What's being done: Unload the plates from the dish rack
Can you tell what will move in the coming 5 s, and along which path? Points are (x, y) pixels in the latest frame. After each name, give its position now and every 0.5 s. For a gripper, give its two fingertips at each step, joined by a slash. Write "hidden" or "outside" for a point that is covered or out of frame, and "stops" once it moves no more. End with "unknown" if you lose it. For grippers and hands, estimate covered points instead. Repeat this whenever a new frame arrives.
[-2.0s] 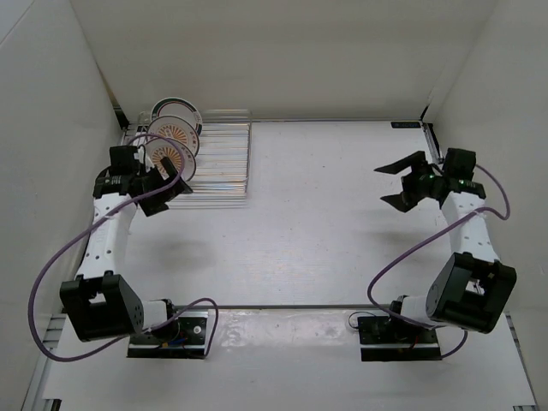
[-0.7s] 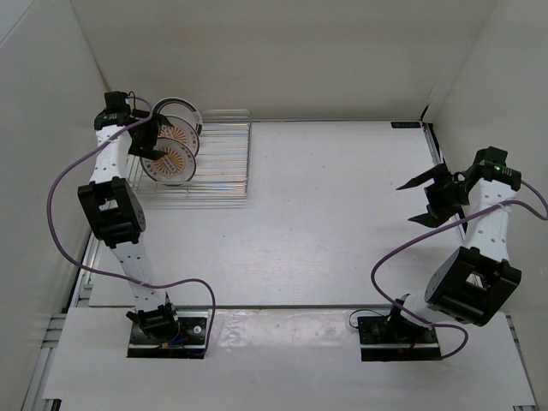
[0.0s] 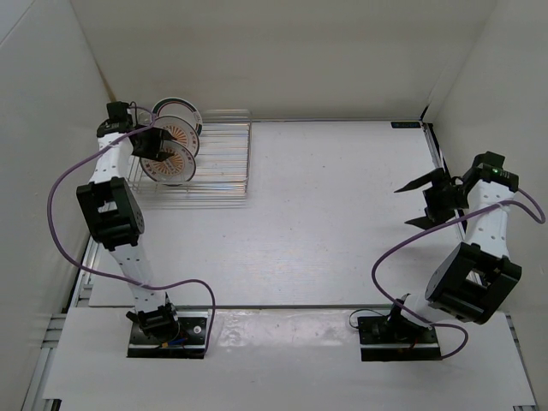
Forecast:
robot's left gripper: (172, 154)/(174, 140) (171, 148)/(172, 140) (172, 138)/(172, 136) (168, 147)/(170, 132) (170, 146)/(171, 138) (167, 155)/(169, 137) (164, 153)/(165, 137) (166, 146)/(165, 140) (167, 150)/(166, 147) (166, 148)/(166, 146) (165, 136)/(165, 134)
robot's right gripper: (396, 193)/(406, 220) (395, 192)/(404, 220) (395, 191)/(403, 219) (394, 191)/(402, 219) (393, 191)/(402, 219) (392, 193)/(400, 221) (392, 192)/(399, 220) (390, 194)/(398, 222) (388, 196)/(395, 223) (386, 198)/(393, 226) (382, 198)/(390, 226)

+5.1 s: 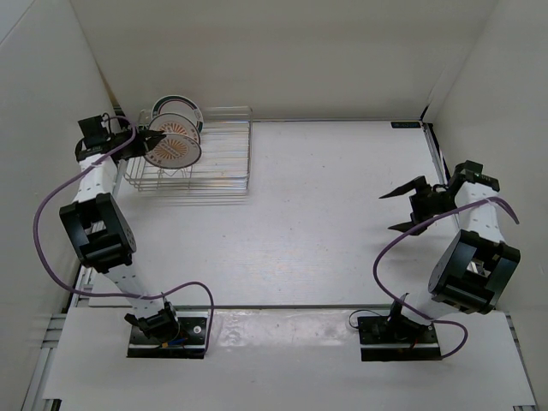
white plate with orange sunburst: (172, 151) (167, 120) (170, 158) (172, 210) (168, 235) (162, 256) stops
robot's left gripper: (164, 134)/(164, 132) (154, 110)/(154, 109) (184, 153)/(184, 153) (188, 210)/(188, 210) (193, 231)/(194, 230) (184, 258)/(185, 258) (178, 264)/(183, 264) (172, 246)/(191, 247) (188, 179)/(213, 166) (176, 153)/(185, 126) (167, 133)/(170, 107)
robot's right gripper: (381, 199)/(389, 226) (377, 199)/(386, 226) (373, 202)/(383, 229) (370, 211)/(381, 238) (397, 185)/(420, 206) (394, 189)/(423, 205) stops

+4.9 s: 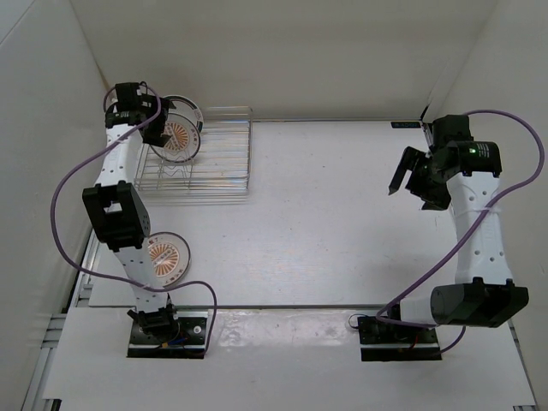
white plate with orange sunburst: (174, 137) (174, 137) (174, 137) (174, 137) (174, 137) (174, 139) (174, 139) (175, 134) (173, 113) (168, 104) (181, 194)
white plate with green and red rim: (177, 119) (177, 119) (177, 119) (177, 119) (177, 119) (177, 119) (178, 118) (181, 111) (184, 107) stops
wire dish rack: (191, 152) (191, 152) (191, 152) (191, 152) (191, 152) (191, 152) (192, 151) (194, 145) (196, 140) stops
robot's left gripper: (169, 135)/(173, 109) (166, 138)/(168, 113) (168, 138)/(170, 113) (168, 131)/(169, 106) (172, 136)/(172, 112) (171, 130)/(171, 115) (169, 127)/(168, 122) (169, 126)/(169, 123) (165, 110)/(164, 109) (159, 94)/(160, 93) (191, 184)/(192, 184)
robot's right gripper: (391, 192)/(422, 206) (389, 190)/(419, 203) (389, 190)/(419, 203) (387, 190)/(417, 203) (386, 190)/(416, 203) (386, 191)/(415, 204) (383, 191)/(412, 204) (382, 191)/(411, 204) (380, 192)/(408, 205) (377, 195)/(406, 208) (372, 196)/(399, 209)

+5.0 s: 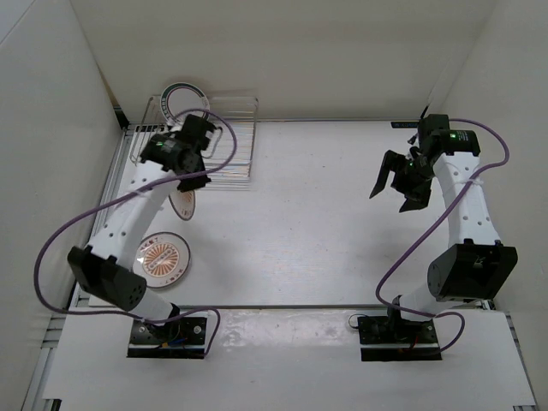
white plate with orange sunburst: (181, 193) (174, 244) (166, 255) (166, 257) stops
white plate with green and red rim: (185, 106) (185, 106) (185, 106) (185, 106) (185, 106) (185, 106) (185, 106) (185, 106) (184, 108) (178, 118) (175, 124)
wire dish rack: (196, 139) (196, 139) (196, 139) (196, 139) (196, 139) (196, 139) (196, 139) (196, 139) (196, 140) (193, 150) (191, 156)
robot's left gripper: (192, 188)/(194, 187) (190, 239)/(191, 239) (178, 254)/(188, 254) (167, 247)/(194, 247) (180, 213)/(207, 200) (193, 206)/(205, 180) (183, 193)/(182, 167) (175, 177)/(174, 153) (179, 185)/(179, 167) (179, 198)/(179, 183) (178, 195)/(178, 189)
robot's right gripper: (372, 197)/(399, 210) (366, 203)/(393, 215) (363, 204)/(391, 215) (363, 204)/(391, 215) (363, 204)/(391, 215) (364, 203)/(392, 213) (366, 196)/(394, 206) (368, 192)/(396, 203) stops

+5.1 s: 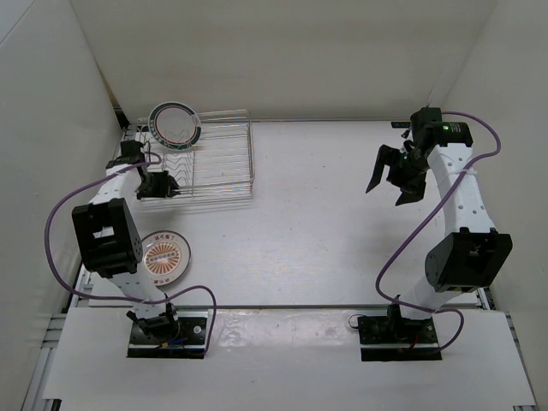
white plate with green and red rim: (175, 125) (181, 129) stops
robot's left gripper: (178, 194)/(178, 190) (177, 198)/(177, 197) (178, 212)/(180, 191) (173, 185)/(173, 159) (171, 137)/(169, 111) (180, 126)/(177, 100) (181, 126)/(178, 102) (182, 124)/(181, 107) (181, 118)/(180, 108) (179, 115)/(179, 111) (180, 118)/(179, 115)

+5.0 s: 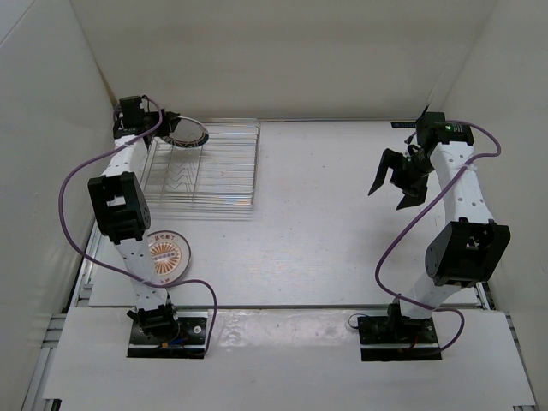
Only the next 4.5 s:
white plate with green and red rim: (183, 132) (186, 130) (188, 123) (189, 109) (208, 112) (254, 164) (281, 191) (306, 183) (319, 187) (331, 195)
robot's left gripper: (180, 118)/(179, 115) (181, 119)/(180, 116) (179, 113)/(178, 111) (176, 102)/(175, 101) (194, 82)/(194, 80) (266, 163)/(268, 163) (277, 232)/(278, 234) (302, 208)/(302, 210) (318, 204)/(317, 205) (250, 163)/(267, 186)
robot's right gripper: (370, 194)/(396, 207) (370, 194)/(396, 207) (370, 194)/(395, 207) (369, 194)/(395, 207) (369, 194)/(394, 207) (364, 171)/(387, 187) (345, 178)/(357, 203) (336, 190)/(348, 216) (338, 198)/(339, 198) (346, 206)/(346, 206)

